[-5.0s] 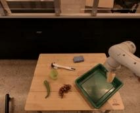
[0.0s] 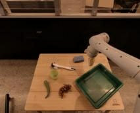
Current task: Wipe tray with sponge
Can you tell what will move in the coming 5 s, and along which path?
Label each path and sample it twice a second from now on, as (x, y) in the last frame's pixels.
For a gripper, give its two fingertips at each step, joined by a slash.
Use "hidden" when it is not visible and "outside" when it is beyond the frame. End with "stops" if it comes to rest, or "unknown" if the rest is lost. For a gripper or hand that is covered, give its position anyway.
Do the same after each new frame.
robot's right gripper: (90, 64)/(85, 51) (89, 63)/(84, 51) (88, 62)/(83, 50) (88, 62)/(82, 50) (87, 61)/(81, 50) (87, 61)/(81, 50) (86, 61)/(79, 50) (85, 61)/(78, 50) (85, 61)/(78, 51) stops

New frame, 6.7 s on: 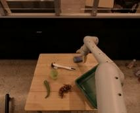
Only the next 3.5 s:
robot's right gripper: (83, 62)/(77, 52) (82, 62)/(77, 53) (82, 63)/(77, 53) (82, 64)/(77, 55) (82, 64)/(77, 55) (82, 64)/(77, 55) (81, 63)/(78, 57) (80, 60)/(80, 59)

